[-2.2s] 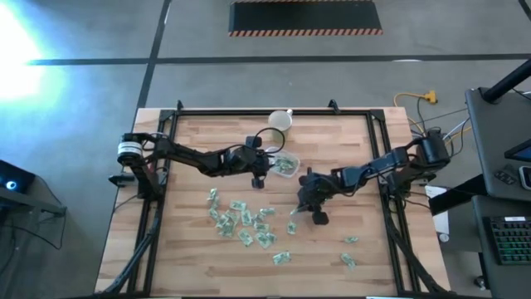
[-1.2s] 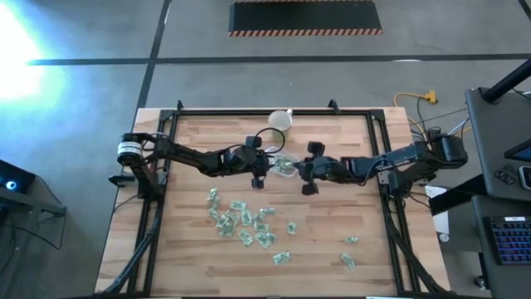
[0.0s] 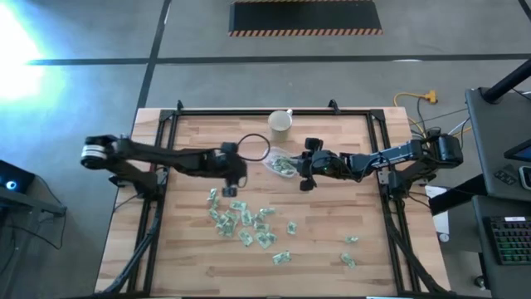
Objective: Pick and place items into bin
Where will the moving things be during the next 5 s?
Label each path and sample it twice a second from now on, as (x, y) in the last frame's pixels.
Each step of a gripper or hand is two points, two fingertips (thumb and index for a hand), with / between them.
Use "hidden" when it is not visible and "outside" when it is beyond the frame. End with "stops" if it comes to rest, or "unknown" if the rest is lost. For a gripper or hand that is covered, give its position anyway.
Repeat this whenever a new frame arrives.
small green packet: (212, 194) hidden hidden hidden hidden hidden hidden (254, 162) (269, 150) (276, 153) (275, 156)
human hand: outside outside outside outside outside outside outside (59, 199)/(68, 197) (88, 109)/(92, 115) (94, 36)/(98, 42) outside
robot's left gripper: (242, 168)/(242, 174) (222, 183)/(223, 189) (213, 188)/(213, 194) (212, 193)/(212, 199) (211, 195)/(212, 201) (211, 193)/(212, 196) (219, 183)/(219, 183) (254, 162)/(254, 162) (267, 153)/(267, 154) (272, 153)/(272, 155) (270, 151)/(270, 158)
robot's right gripper: (290, 162)/(291, 159) (290, 162)/(291, 159) (291, 162)/(291, 159) (291, 162)/(291, 159) (291, 162)/(291, 159) (291, 162)/(291, 159) (291, 162)/(291, 159) (291, 162)/(291, 159) (295, 159)/(296, 157) (302, 157)/(303, 154) (301, 170)/(301, 167)

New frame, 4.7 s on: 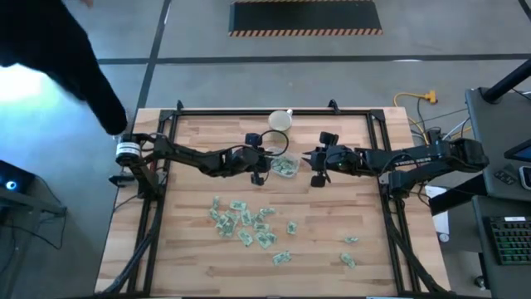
small green packet: (352, 239) (352, 239) (352, 239) hidden (352, 239) (350, 241) (349, 242) hidden hidden hidden (285, 154)
robot's left gripper: (272, 152)/(272, 157) (262, 154)/(262, 161) (247, 158)/(248, 166) stops
robot's right gripper: (303, 157)/(303, 155) (302, 189)/(301, 186) (322, 220)/(321, 217) (342, 237)/(343, 234) (354, 240)/(354, 237) (354, 243)/(355, 239) (355, 242)/(356, 239) (350, 234)/(350, 234) (322, 193)/(322, 193) (307, 164)/(307, 164) (288, 154)/(288, 154)

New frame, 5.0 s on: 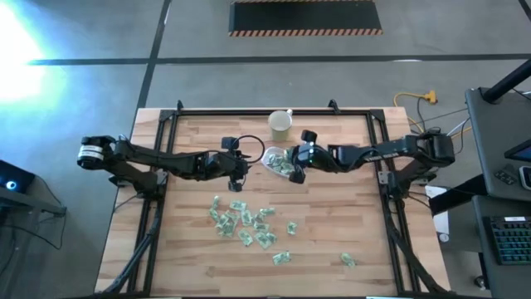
small green packet: (238, 205) (238, 205) (238, 205) (238, 205) (238, 205) (238, 205) (238, 205) hidden hidden (269, 159) (273, 158)
robot's left gripper: (250, 156)/(251, 164) (250, 156)/(251, 163) (250, 156)/(251, 163) (229, 171)/(229, 178) (234, 191)/(233, 198) (240, 199)/(238, 206) (239, 200)/(238, 207) (239, 203)/(238, 203) (258, 174)/(258, 174) (267, 155)/(267, 156) (270, 155)/(270, 156)
robot's right gripper: (288, 154)/(288, 154) (284, 157)/(284, 157) (283, 159)/(284, 154) (287, 163)/(287, 157) (289, 164)/(289, 160) (289, 164)/(289, 160) (289, 163)/(289, 160) (289, 163)/(289, 160) (289, 163)/(289, 160) (305, 163)/(305, 160) (321, 165)/(322, 163)

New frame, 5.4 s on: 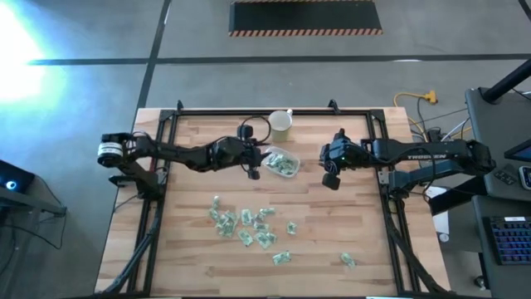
robot's left gripper: (269, 143)/(270, 150) (264, 150)/(265, 158) (259, 155)/(260, 163) (259, 156)/(260, 164) (262, 154)/(262, 162) (257, 158)/(258, 165) (255, 162)/(256, 169) (256, 167)/(257, 175) stops
robot's right gripper: (319, 164)/(320, 162) (321, 176)/(322, 174) (324, 210)/(324, 208) (333, 235)/(333, 232) (335, 252)/(336, 249) (331, 269)/(332, 267) (340, 263)/(341, 260) (339, 266)/(340, 263) (344, 268)/(346, 264) (346, 266)/(349, 258) (348, 263)/(351, 257)

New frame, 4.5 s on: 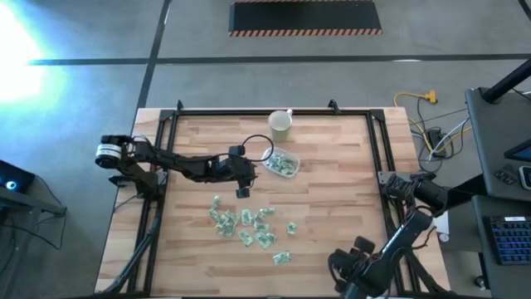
robot's left gripper: (256, 167)/(257, 174) (256, 167)/(257, 175) (256, 167)/(257, 174) (256, 167)/(257, 174) (256, 168)/(258, 176) (254, 170)/(255, 178) (249, 172)/(250, 180) (246, 175)/(247, 183) (245, 178)/(246, 186) (223, 193)/(224, 201) (215, 198)/(218, 205)
robot's right gripper: (346, 266)/(349, 258) (348, 263)/(351, 257) (345, 258)/(345, 258) (317, 226)/(317, 226) (306, 185)/(306, 185) (301, 166)/(301, 166) (290, 160)/(290, 160) (289, 158)/(290, 157) (288, 161)/(291, 155) (292, 184)/(293, 178) (292, 194)/(291, 187)

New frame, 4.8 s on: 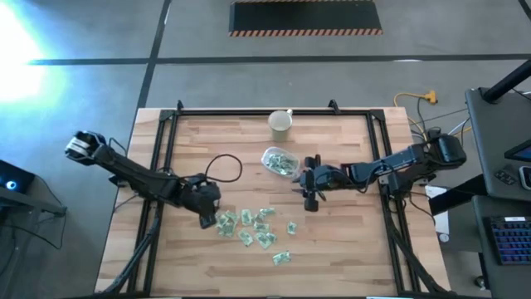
robot's left gripper: (217, 199)/(219, 206) (211, 196)/(215, 203) (213, 197)/(217, 203) (215, 200)/(218, 206) (221, 200)/(221, 200) (257, 177)/(257, 178) (268, 159)/(269, 159) (278, 155)/(278, 156) (278, 152)/(280, 158) (264, 167)/(265, 175) (243, 184)/(245, 192)
robot's right gripper: (291, 189)/(291, 183) (295, 198)/(294, 192) (299, 202)/(298, 195) (299, 202)/(298, 196) (299, 201)/(298, 196) (299, 201)/(298, 196) (300, 201)/(299, 197) (300, 201)/(299, 197) (300, 201)/(299, 197) (297, 218)/(296, 213) (288, 228)/(286, 220)

